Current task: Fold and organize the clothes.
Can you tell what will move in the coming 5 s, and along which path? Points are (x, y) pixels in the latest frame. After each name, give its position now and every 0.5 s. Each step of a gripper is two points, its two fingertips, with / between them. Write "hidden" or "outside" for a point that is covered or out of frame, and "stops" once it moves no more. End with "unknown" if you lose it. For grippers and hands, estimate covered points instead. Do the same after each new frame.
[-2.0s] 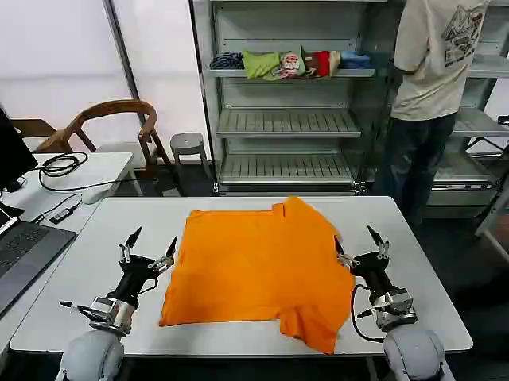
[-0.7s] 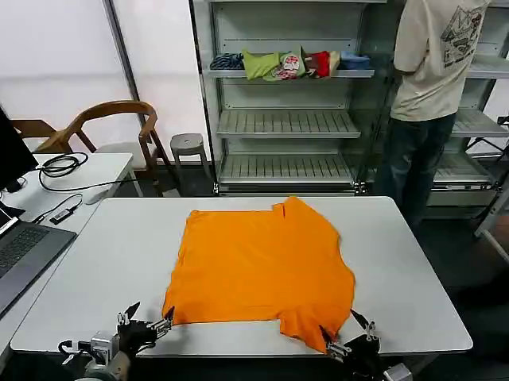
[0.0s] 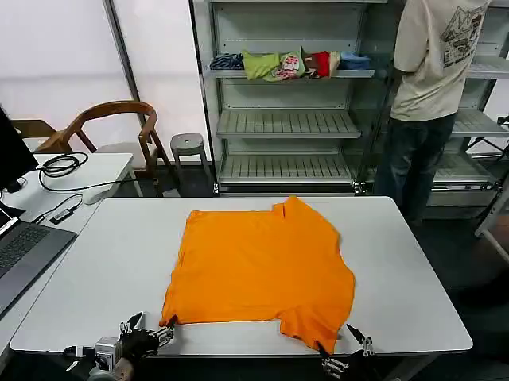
orange T-shirt: (263, 270) (263, 270) (263, 269) (262, 266) (262, 260) (261, 252) (260, 245) stops
robot's left gripper: (145, 315)/(174, 317) (161, 319)/(161, 319) (165, 318)/(165, 318) (168, 301)/(169, 301) (179, 274)/(180, 274) (181, 257)/(181, 257) (180, 258)/(181, 258) (179, 258)/(179, 258) (168, 256)/(190, 256) (155, 249)/(178, 249) (161, 261)/(186, 263)
robot's right gripper: (315, 340)/(341, 325) (326, 337)/(326, 337) (321, 333)/(321, 333) (325, 310)/(325, 310) (323, 275)/(323, 275) (313, 257)/(313, 257) (313, 248)/(313, 248) (315, 245)/(315, 245) (303, 246)/(326, 238) (315, 242)/(339, 235) (332, 257)/(358, 251)

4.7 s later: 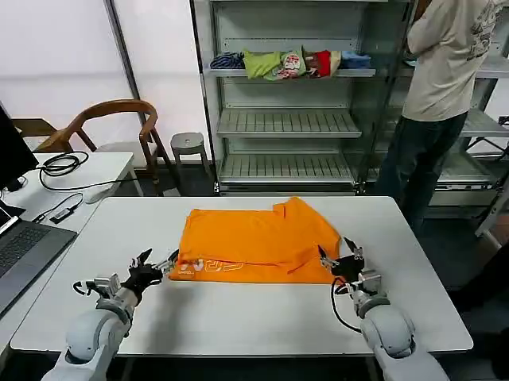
orange T-shirt: (260, 244) (260, 244) (260, 244) (260, 244) (261, 244) (262, 247) (261, 256) (260, 267) (260, 277) (259, 282) (259, 282)
robot's left gripper: (154, 251)/(179, 251) (161, 264)/(186, 265) (162, 268)/(187, 269) (175, 271)/(176, 271) (178, 273)/(179, 273) (177, 276)/(178, 276) (172, 290)/(172, 290) (167, 307)/(167, 307) (151, 313)/(178, 316) (145, 308)/(173, 312) (146, 280)/(174, 284)
robot's right gripper: (322, 246)/(347, 239) (333, 264)/(359, 259) (330, 269)/(355, 264) (338, 270)/(338, 270) (335, 272)/(335, 272) (337, 272)/(337, 272) (340, 283)/(340, 283) (343, 300)/(343, 300) (329, 313)/(357, 304) (337, 310)/(366, 300) (334, 273)/(363, 265)

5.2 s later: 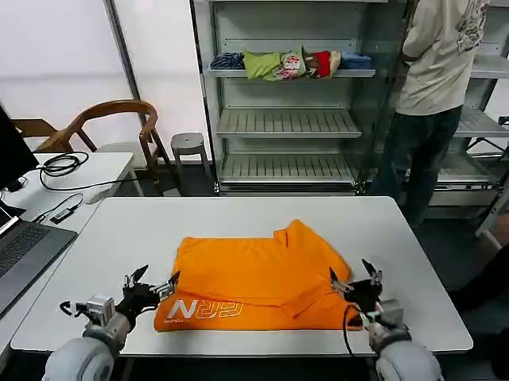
orange T-shirt: (259, 282) (259, 282) (259, 282) (259, 282) (259, 282) (259, 282) (259, 281) (259, 282) (259, 287) (259, 293) (259, 297)
robot's left gripper: (151, 267)/(178, 271) (164, 245)/(188, 248) (173, 236)/(195, 239) (174, 235)/(196, 238) (184, 239)/(185, 239) (187, 241)/(188, 241) (187, 239)/(188, 239) (184, 239)/(185, 239) (180, 251)/(180, 251) (181, 263)/(181, 264) (180, 272)/(180, 272)
robot's right gripper: (323, 257)/(350, 250) (306, 226)/(330, 221) (292, 218)/(314, 214) (286, 219)/(307, 216) (296, 220)/(296, 220) (295, 223)/(295, 223) (294, 223)/(294, 223) (306, 220)/(306, 220) (313, 231)/(313, 231) (317, 247)/(317, 247) (320, 256)/(320, 256)

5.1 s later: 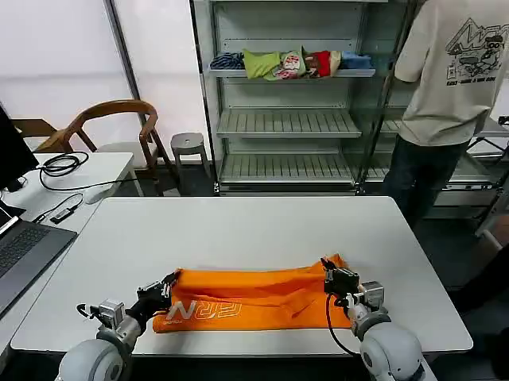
orange T-shirt: (259, 298) (259, 298) (259, 299) (259, 299) (259, 299) (257, 299) (247, 299) (225, 297) (170, 291) (191, 291) (200, 293)
robot's left gripper: (178, 273)/(179, 273) (173, 279)/(189, 283) (161, 277)/(187, 283) (164, 280)/(191, 283) (160, 288)/(188, 286) (174, 296)/(174, 296) (179, 295)/(179, 295) (147, 290)/(147, 290) (79, 263)/(80, 263) (148, 265)/(148, 266) (208, 274)/(209, 274)
robot's right gripper: (320, 257)/(320, 257) (325, 261)/(325, 261) (316, 270)/(342, 263) (332, 276)/(360, 270) (347, 285)/(378, 279) (351, 288)/(381, 282) (352, 291)/(382, 286) (349, 288)/(379, 283) (352, 288)/(383, 282) (361, 292)/(393, 287) (372, 295)/(405, 291)

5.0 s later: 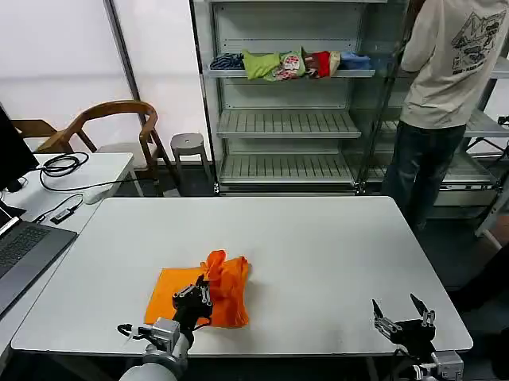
orange T-shirt: (200, 293) (200, 294) (200, 294) (200, 294) (200, 294) (200, 294) (200, 294) (200, 293) (199, 292) (181, 290) (117, 288)
robot's left gripper: (208, 274)/(209, 274) (206, 271)/(234, 276) (217, 270)/(245, 276) (190, 253)/(220, 257) (157, 275)/(187, 274) (149, 285)/(177, 283) (150, 288)/(177, 286) (168, 289)/(169, 289) (171, 288)/(172, 288) (158, 273)/(159, 273) (77, 260)/(78, 260)
robot's right gripper: (372, 295)/(405, 291) (375, 294)/(407, 289) (371, 291)/(403, 286) (365, 284)/(397, 279) (366, 283)/(398, 278) (367, 282)/(399, 277) (368, 282)/(400, 277) (367, 282)/(399, 277) (365, 281)/(397, 277) (362, 278)/(393, 273) (354, 273)/(385, 267)

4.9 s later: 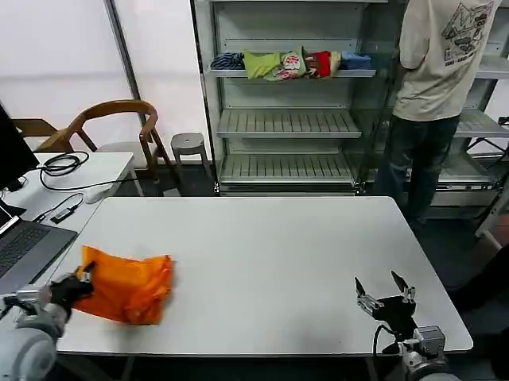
orange T-shirt: (123, 288) (94, 286) (168, 287) (218, 283) (251, 283) (255, 284) stops
robot's left gripper: (98, 264)/(99, 264) (80, 253)/(81, 253) (208, 279)/(209, 279) (249, 260)/(250, 260) (261, 253)/(290, 253) (236, 231)/(264, 231) (155, 219)/(185, 224) (139, 218)/(168, 225) (138, 218)/(167, 226) (137, 223)/(166, 230) (135, 218)/(164, 226)
robot's right gripper: (355, 274)/(386, 268) (358, 277)/(389, 271) (371, 280)/(403, 275) (380, 274)/(413, 270) (382, 270)/(414, 265) (374, 264)/(406, 259) (353, 251)/(384, 246) (342, 239)/(371, 232) (347, 236)/(376, 230) (346, 240)/(374, 233) (349, 233)/(379, 227)

